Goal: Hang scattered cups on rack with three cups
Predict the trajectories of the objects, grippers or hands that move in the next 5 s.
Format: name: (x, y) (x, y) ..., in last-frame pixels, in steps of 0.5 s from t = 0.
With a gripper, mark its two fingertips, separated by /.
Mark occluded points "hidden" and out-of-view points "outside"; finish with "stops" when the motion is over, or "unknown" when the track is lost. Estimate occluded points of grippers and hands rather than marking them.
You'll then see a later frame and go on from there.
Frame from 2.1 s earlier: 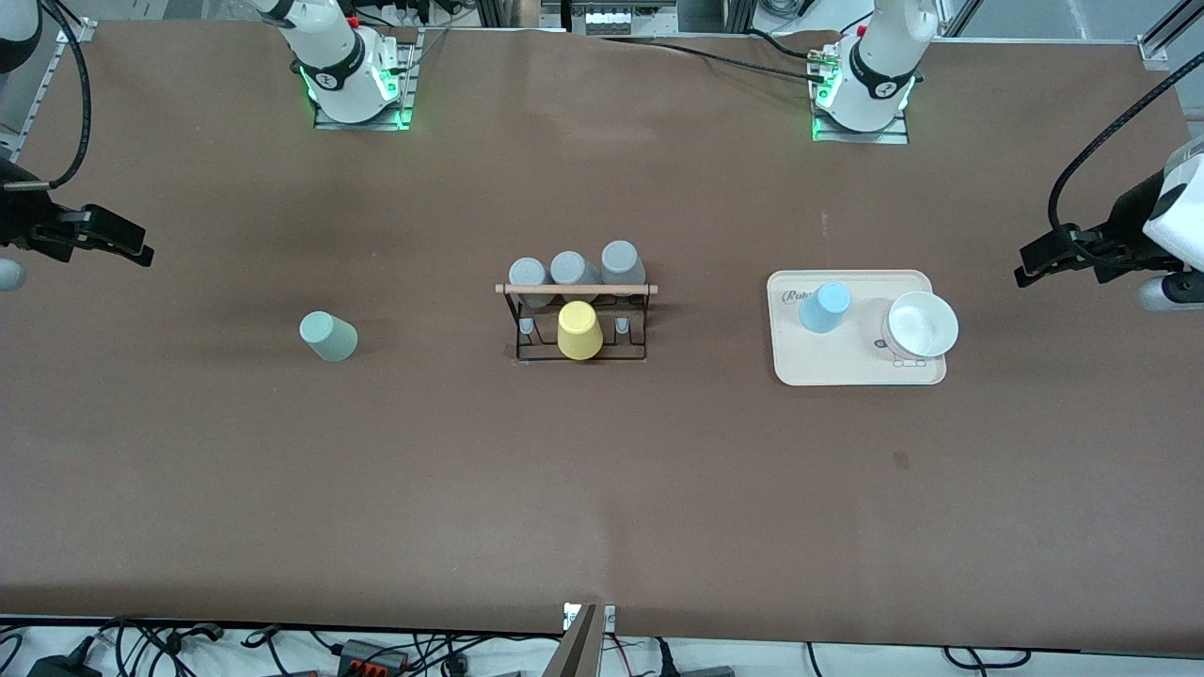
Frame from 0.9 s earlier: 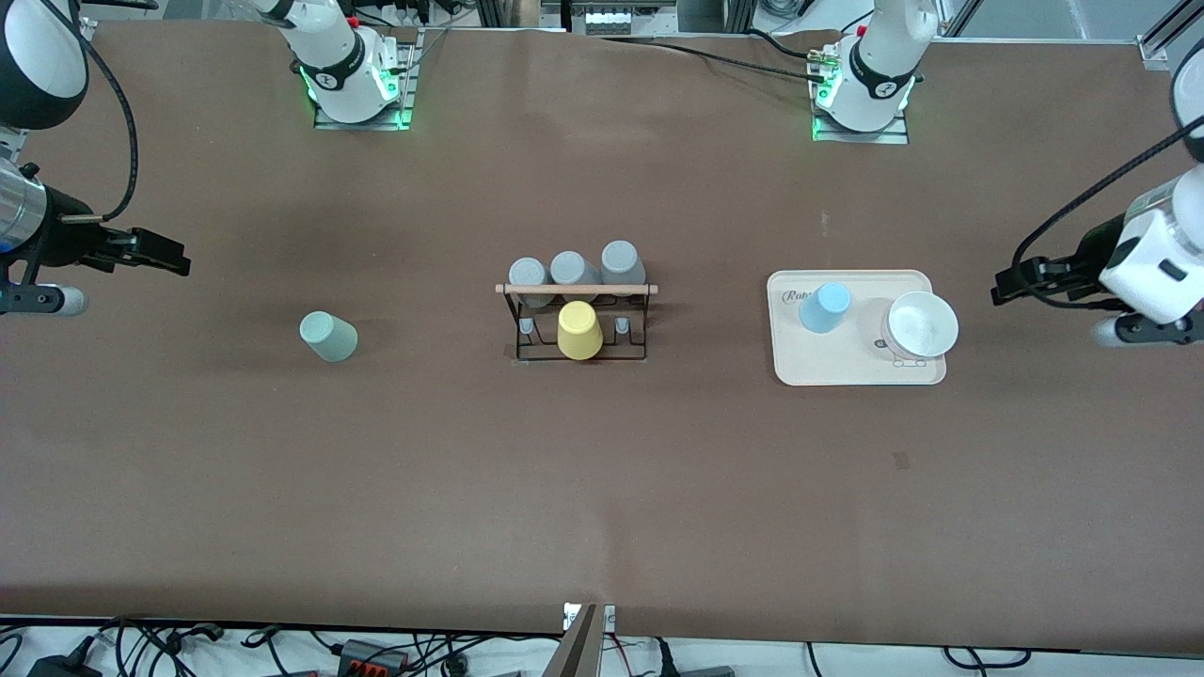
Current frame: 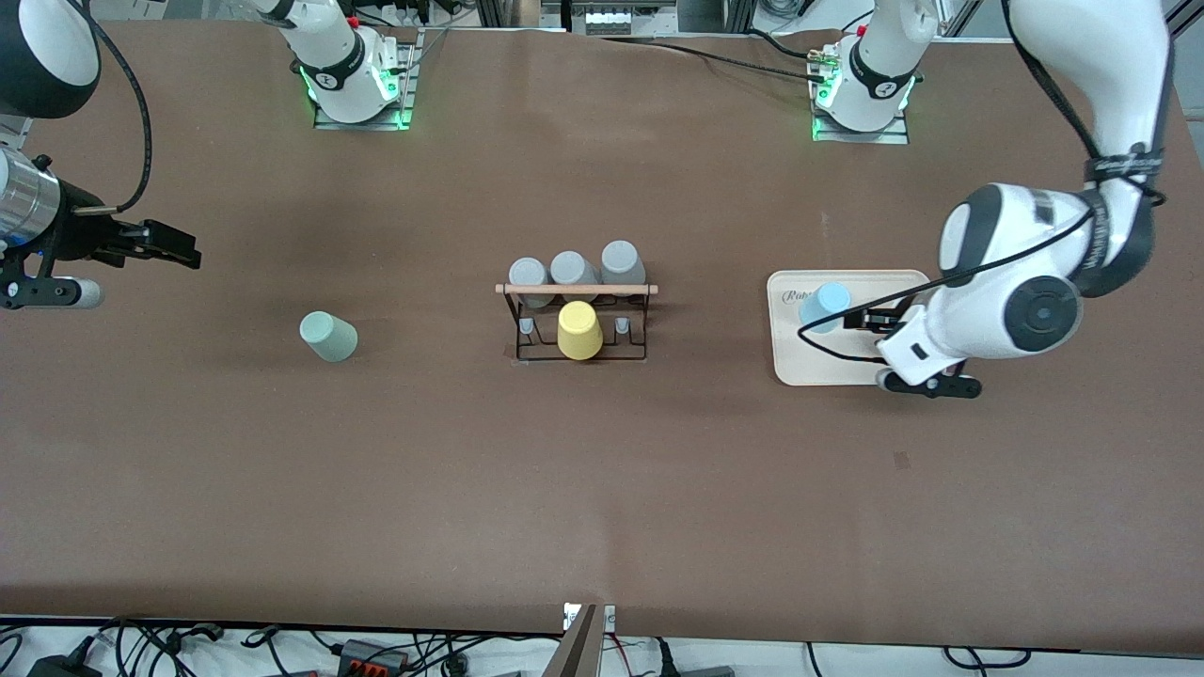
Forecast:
light blue cup: (824, 307) (824, 307) (824, 307) (824, 307) (824, 307) (825, 319) (826, 346) (788, 376) (713, 372) (650, 351) (630, 340)
robot's left gripper: (853, 323)/(910, 327) (821, 317)/(872, 323) (813, 297)/(863, 303) (811, 295)/(860, 301) (807, 295)/(856, 302) (811, 296)/(846, 301) (812, 327)/(849, 333) (778, 354)/(818, 365) (702, 342)/(742, 358) (647, 319)/(684, 339) (627, 307)/(663, 328)
robot's right gripper: (127, 261)/(196, 262) (128, 259)/(197, 260) (141, 251)/(210, 251) (155, 250)/(223, 248) (159, 249)/(226, 247) stops

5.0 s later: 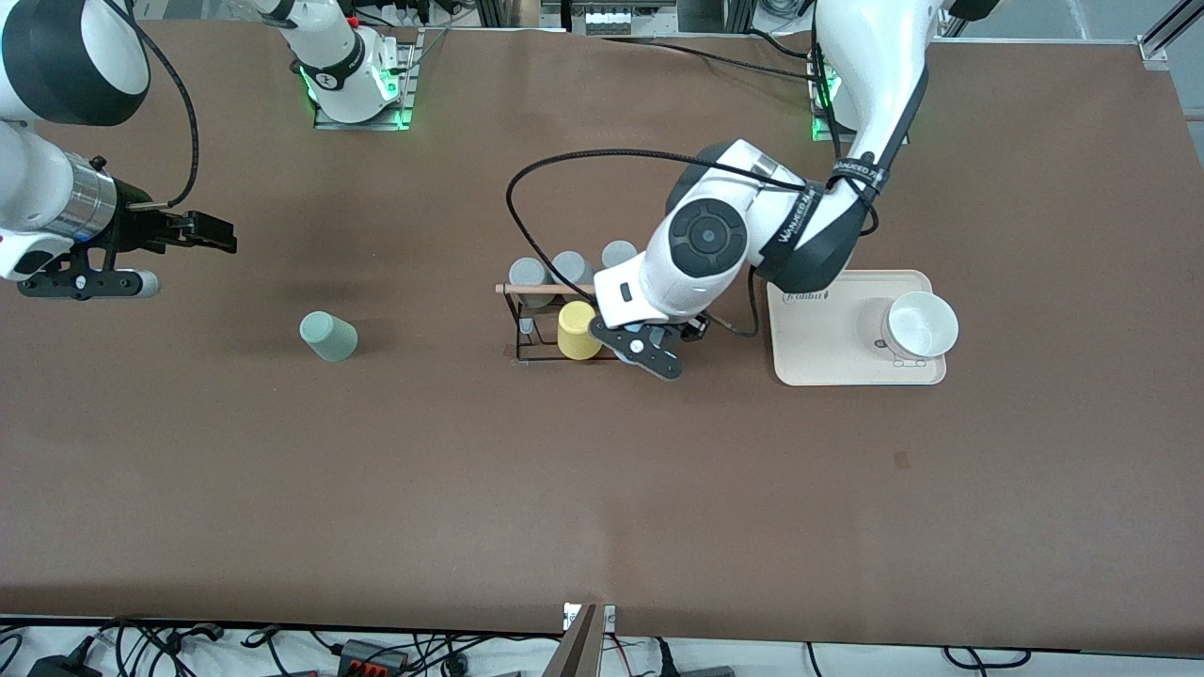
mint green cup: (329, 337) (329, 337) (329, 337) (329, 337) (329, 337) (329, 337) (329, 337) (329, 337) (327, 340) (309, 330) (382, 301)
robot's left gripper: (628, 308)/(663, 329) (615, 299)/(649, 322) (620, 305)/(653, 328) (617, 303)/(649, 326) (622, 286)/(655, 309) (618, 293)/(651, 316) (615, 300)/(647, 323) (618, 303)/(649, 325) (611, 299)/(656, 331) (673, 300)/(731, 329) (861, 365)/(931, 375)
robot's right gripper: (166, 247)/(231, 246) (178, 269)/(240, 269) (227, 295)/(284, 294) (272, 327)/(326, 318) (280, 328)/(331, 320) (288, 330)/(338, 322) (291, 330)/(341, 323) (295, 331)/(342, 324) (302, 332)/(336, 327) (279, 319)/(316, 312) (353, 282)/(395, 281)

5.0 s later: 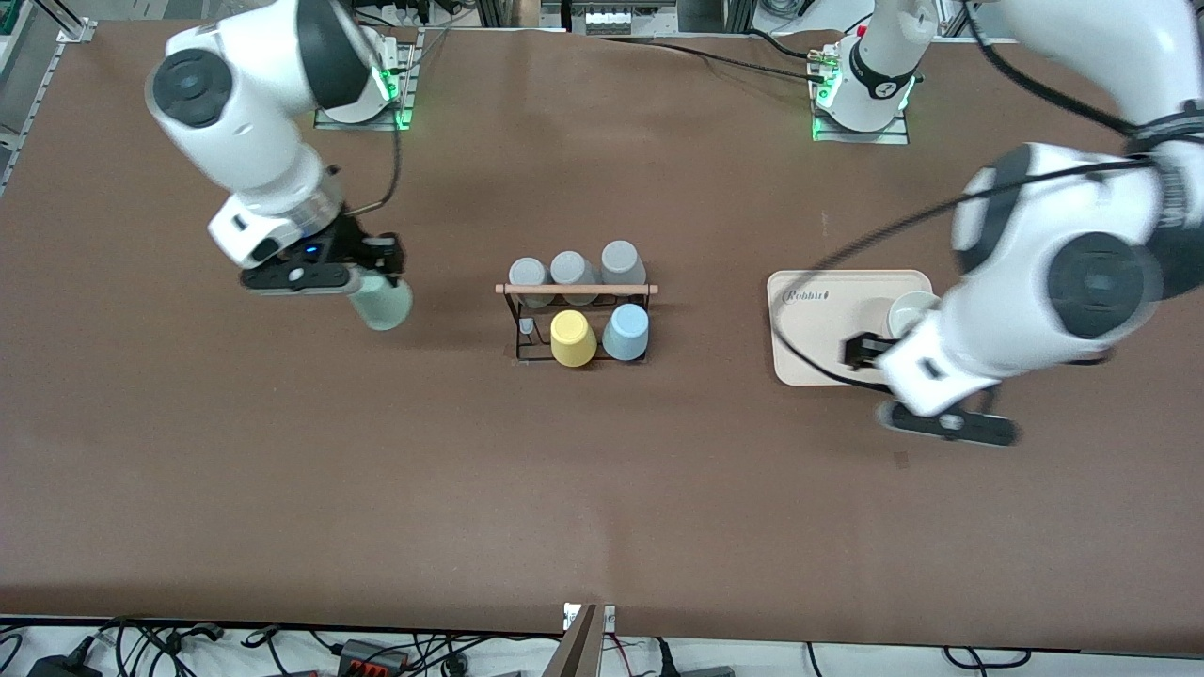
mint green cup: (378, 301) (491, 293) (510, 312) (514, 315) (518, 319) (521, 322) (521, 327) (524, 334) stops
robot's left gripper: (853, 363)/(923, 374) (1009, 356)/(1088, 354) (1005, 342)/(1082, 339) (993, 339)/(1068, 337) (994, 320)/(1070, 318) (1029, 307)/(1107, 302) (1023, 303)/(1101, 300) (1013, 311)/(1090, 308) stops
robot's right gripper: (348, 283)/(390, 282) (466, 273)/(506, 274) (486, 293)/(526, 292) (489, 299)/(529, 298) (499, 302)/(538, 300) (498, 305)/(536, 304) (499, 311)/(537, 309) (504, 314)/(541, 312) (502, 313)/(543, 311) (495, 312)/(550, 309) (436, 297)/(497, 295)

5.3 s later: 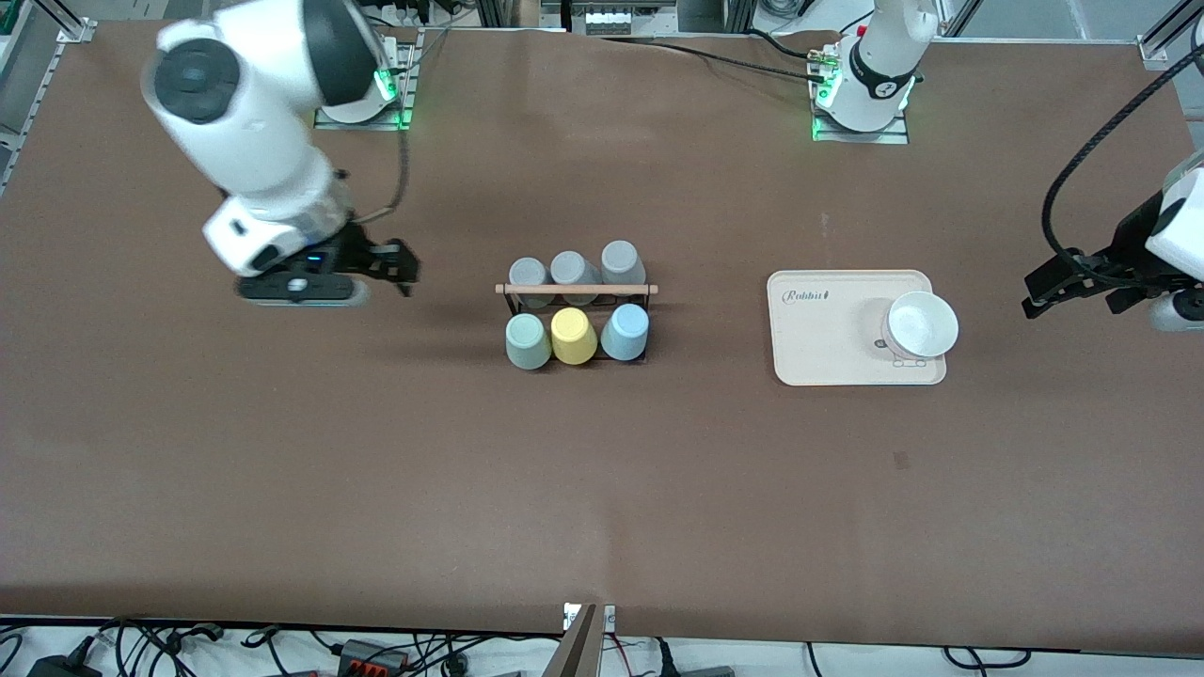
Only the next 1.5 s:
robot's left gripper: (1029, 312)/(1106, 308) (1022, 310)/(1098, 306) (1013, 295)/(1088, 292) (1007, 296)/(1083, 294)
robot's right gripper: (333, 289)/(399, 290) (100, 267)/(174, 275) (34, 237)/(107, 251) (56, 241)/(130, 251)

